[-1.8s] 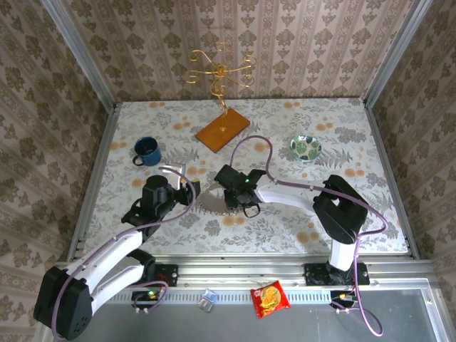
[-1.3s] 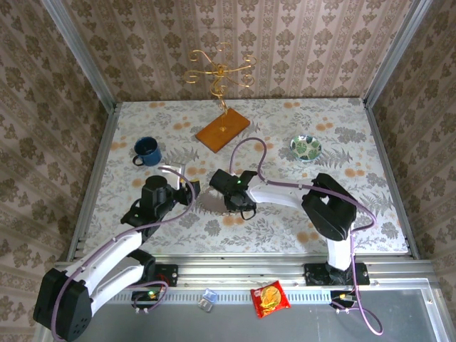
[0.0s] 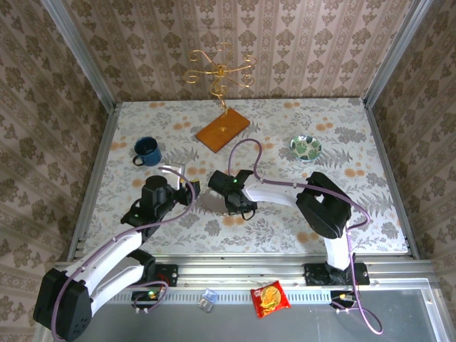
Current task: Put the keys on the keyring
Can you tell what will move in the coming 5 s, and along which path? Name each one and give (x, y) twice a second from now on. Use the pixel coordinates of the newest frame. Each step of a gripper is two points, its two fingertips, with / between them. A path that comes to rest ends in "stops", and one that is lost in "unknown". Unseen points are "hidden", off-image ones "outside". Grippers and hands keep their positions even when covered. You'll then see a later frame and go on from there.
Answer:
robot's left gripper: (184, 177)/(198, 180) (184, 177)/(198, 180) (184, 177)/(198, 180) (184, 177)/(198, 180) (183, 174)/(196, 178) (194, 168)/(200, 173) (212, 180)/(214, 188) (217, 180)/(218, 186) (219, 187)/(219, 193) stops
robot's right gripper: (241, 208)/(244, 208) (239, 208)/(242, 208) (241, 209)/(243, 209) (241, 209)/(241, 209) (238, 199)/(238, 199) (230, 185)/(230, 185) (226, 185)/(226, 185) (224, 187)/(224, 187) (222, 186)/(222, 186) (219, 188)/(220, 188) (223, 190)/(226, 181)

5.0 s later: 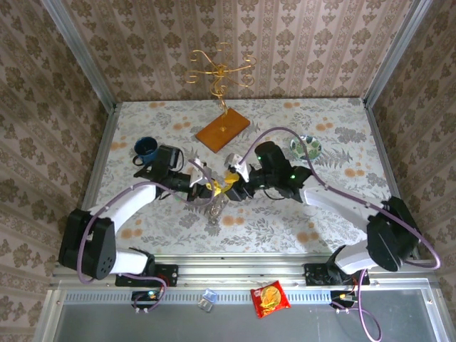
large metal keyring plate: (219, 202) (227, 203) (226, 202) (226, 201) (225, 200) (225, 201) (225, 201) (217, 189) (194, 183) (153, 182) (147, 184)
robot's left gripper: (221, 190)/(221, 190) (224, 194)/(224, 194) (224, 193)/(225, 193) (225, 193)/(225, 193) (225, 193)/(225, 193) (226, 192)/(226, 194) (226, 193)/(226, 193) (217, 180)/(217, 180) (190, 171)/(190, 171) (144, 173)/(144, 173) (135, 177)/(135, 177)
robot's right gripper: (223, 191)/(226, 181) (237, 201)/(238, 193) (231, 198)/(232, 192) (230, 197)/(231, 193) (229, 194)/(229, 193) (228, 195)/(228, 195) (229, 193)/(231, 185) (238, 182)/(244, 174) (225, 178)/(232, 173) (189, 185)/(196, 182) (181, 178)/(191, 178)

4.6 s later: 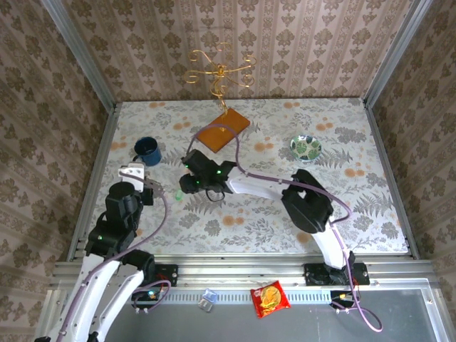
large metal keyring plate: (147, 182) (147, 184) (147, 186) (147, 188) (147, 188) (146, 189) (146, 188) (145, 187) (145, 188) (148, 189) (155, 189)
key with green tag: (179, 194) (179, 194) (179, 194) (179, 194) (179, 196) (178, 198) (179, 201) (181, 204) (190, 208) (195, 210) (197, 210)
robot's right gripper: (185, 184)/(193, 181) (182, 179)/(191, 179) (183, 183)/(190, 184) (185, 184)/(189, 184) (184, 186)/(187, 186) (185, 188)/(185, 188) (186, 190)/(193, 190) (180, 191)/(187, 191) (191, 199)/(196, 198) (210, 210)/(215, 209) (213, 207)/(216, 200)

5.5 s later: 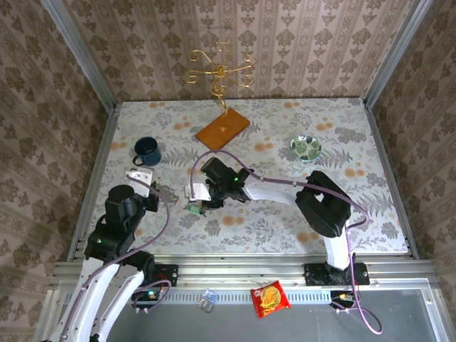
large metal keyring plate: (160, 192) (161, 191) (163, 191) (167, 191) (184, 194) (202, 196) (200, 195) (202, 196) (204, 197) (208, 201) (209, 202)
key with green tag: (196, 209) (196, 209) (195, 209) (205, 213) (223, 220) (240, 225) (239, 224) (241, 222) stops
robot's left gripper: (151, 179)/(151, 179) (152, 179)/(153, 179) (153, 179)/(153, 180) (155, 180)/(156, 180) (169, 178)/(169, 178) (194, 183)/(194, 183) (195, 181)/(195, 181) (197, 182)/(197, 182) (198, 183)/(198, 183) (201, 188)/(201, 188) (203, 189)/(203, 189)
robot's right gripper: (201, 205)/(200, 197) (204, 213)/(203, 205) (201, 211)/(201, 205) (207, 213)/(207, 212) (233, 221)/(233, 221) (246, 224)/(246, 223) (244, 222)/(244, 222) (248, 222)/(248, 222) (248, 223)/(251, 222) (245, 221)/(256, 218) (247, 223)/(256, 219)

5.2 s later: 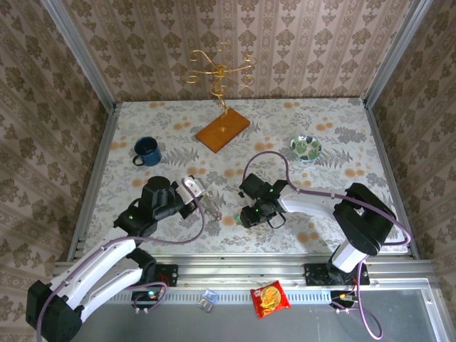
large metal keyring plate: (209, 202) (209, 202) (209, 202) (209, 202) (209, 202) (209, 203) (210, 203) (214, 208) (218, 213) (220, 214) (221, 211)
key with green tag: (241, 219) (241, 219) (241, 219) (241, 219) (241, 219) (241, 219) hidden (240, 204) (236, 201) hidden hidden
robot's left gripper: (203, 190)/(203, 190) (203, 190)/(203, 190) (203, 190)/(203, 190) (204, 190)/(204, 190) (204, 190)/(204, 190) (204, 190)/(204, 190) (204, 191)/(204, 191) (209, 197)/(209, 197) (214, 202)/(214, 202) (215, 202)/(215, 202) (217, 200)/(217, 200)
robot's right gripper: (247, 222)/(255, 219) (247, 223)/(252, 220) (248, 222)/(250, 221) (247, 222)/(249, 220) (248, 222)/(250, 221) (249, 222)/(249, 222) (251, 215)/(251, 215) (241, 199)/(241, 199) (237, 200)/(237, 200) (229, 196)/(229, 196) (223, 199)/(223, 198)

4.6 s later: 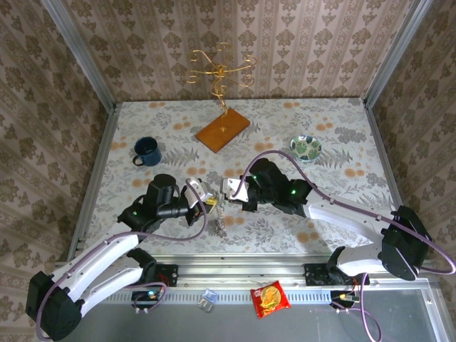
large metal keyring plate: (220, 214) (221, 210) (221, 210) (221, 210) (221, 209) (221, 209) (220, 208) (219, 208) (227, 212) stops
robot's left gripper: (216, 202)/(216, 202) (217, 199)/(217, 199) (217, 199)/(217, 199) (217, 198)/(217, 199) (216, 197)/(217, 198) (217, 198)/(217, 198) (217, 196)/(217, 196) (219, 193)/(219, 193) (221, 197)/(221, 197) stops
robot's right gripper: (228, 196)/(228, 196) (223, 198)/(223, 198) (223, 195)/(223, 195) (222, 195)/(222, 195) (222, 196)/(222, 196) (222, 197)/(222, 197) (222, 197)/(222, 197) (220, 203)/(220, 198) (232, 192)/(233, 183) (227, 200)/(227, 195) (226, 199)/(226, 198)

